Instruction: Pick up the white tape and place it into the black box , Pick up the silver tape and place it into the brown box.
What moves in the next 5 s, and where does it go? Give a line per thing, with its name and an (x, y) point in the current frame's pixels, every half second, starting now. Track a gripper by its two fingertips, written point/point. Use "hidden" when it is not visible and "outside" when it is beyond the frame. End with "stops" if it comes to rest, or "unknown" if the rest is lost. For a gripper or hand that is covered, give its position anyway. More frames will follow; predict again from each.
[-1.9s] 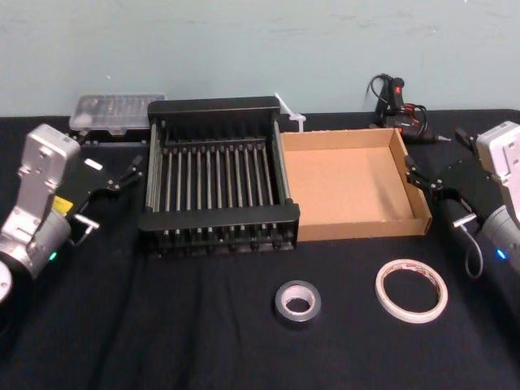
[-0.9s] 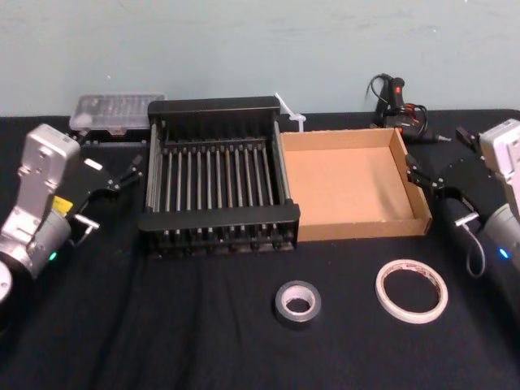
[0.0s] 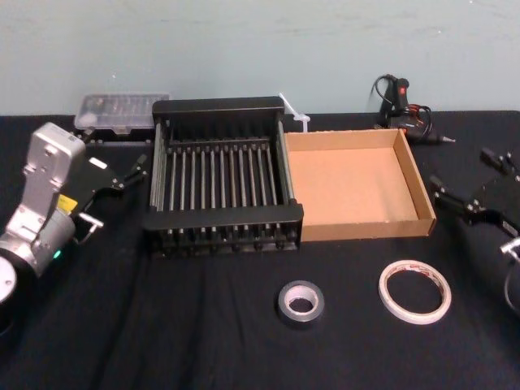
robot's right gripper: (435, 180)/(483, 156) (434, 225)/(478, 202) (423, 258)/(464, 236) (416, 275)/(455, 254) (411, 282)/(450, 260) (407, 287)/(445, 265) (407, 287)/(445, 265) (407, 287)/(445, 265) (407, 287)/(445, 265) (411, 284)/(439, 267) (421, 279)/(432, 273)

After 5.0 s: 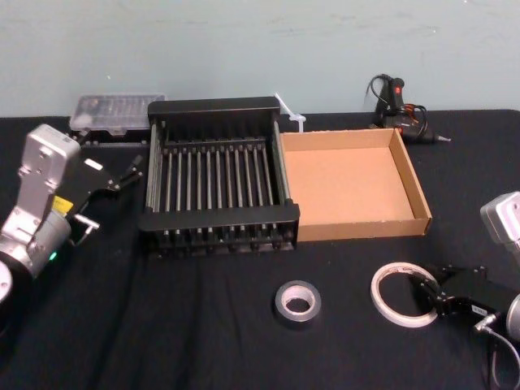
white tape roll: (405, 295) (404, 295) (404, 295) (405, 280) (393, 252) (380, 223) (362, 200) (335, 183) (308, 172) (283, 165) (263, 164)
robot's right gripper: (421, 279)/(432, 273) (426, 277)/(430, 275) (426, 278)/(430, 275) (425, 262)/(429, 259) (428, 227)/(433, 225) (412, 203)/(417, 200) (382, 179)/(386, 176) (355, 163)/(359, 160) (326, 151)/(330, 148) (300, 144)/(304, 141) (279, 144)/(283, 140)

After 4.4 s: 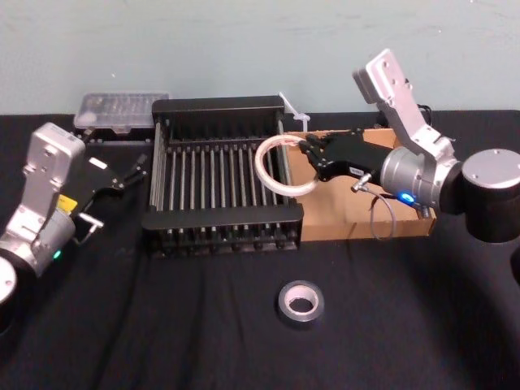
white tape roll: (288, 165) (266, 164) (253, 163) (249, 162) (249, 184) (249, 189) stops
robot's right gripper: (305, 145)/(309, 142) (283, 144)/(287, 140) (270, 142)/(274, 139) (270, 141)/(273, 138) (263, 145)/(277, 134) (255, 152)/(284, 128) (255, 153)/(289, 125) (285, 146)/(321, 119) (319, 180)/(354, 151) (327, 238)/(359, 205) (316, 272)/(345, 236)

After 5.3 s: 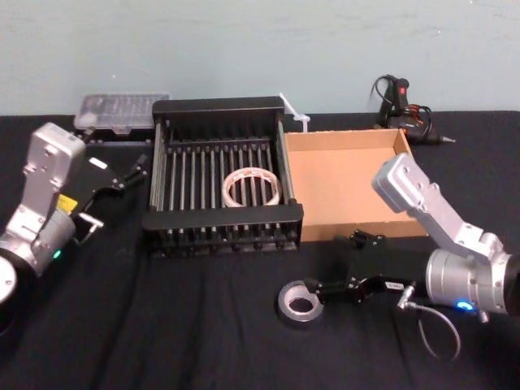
silver tape roll: (299, 305) (299, 305) (299, 305) (299, 305) (299, 305) (300, 304) (301, 302) (303, 300) (306, 296) (318, 271) (346, 211)
robot's right gripper: (309, 282)/(337, 245) (304, 290)/(331, 253) (300, 295)/(327, 258) (299, 298)/(325, 261) (298, 299)/(324, 263) (298, 299)/(324, 263) (302, 292)/(318, 269) (310, 284)/(315, 277) (310, 283)/(315, 277) (325, 257)/(330, 250) (359, 197)/(365, 192)

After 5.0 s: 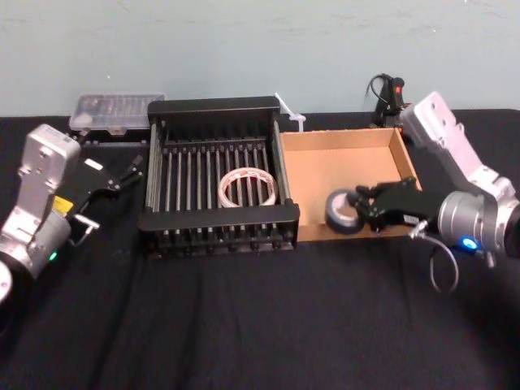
silver tape roll: (346, 211) (350, 201) (354, 192) (357, 196) (359, 204) stops
robot's right gripper: (359, 197)/(365, 192) (366, 173)/(373, 169) (367, 172)/(373, 168) (358, 175)/(378, 164) (350, 181)/(386, 160) (371, 149)/(414, 128) (407, 159)/(457, 139) (414, 167)/(464, 149) stops

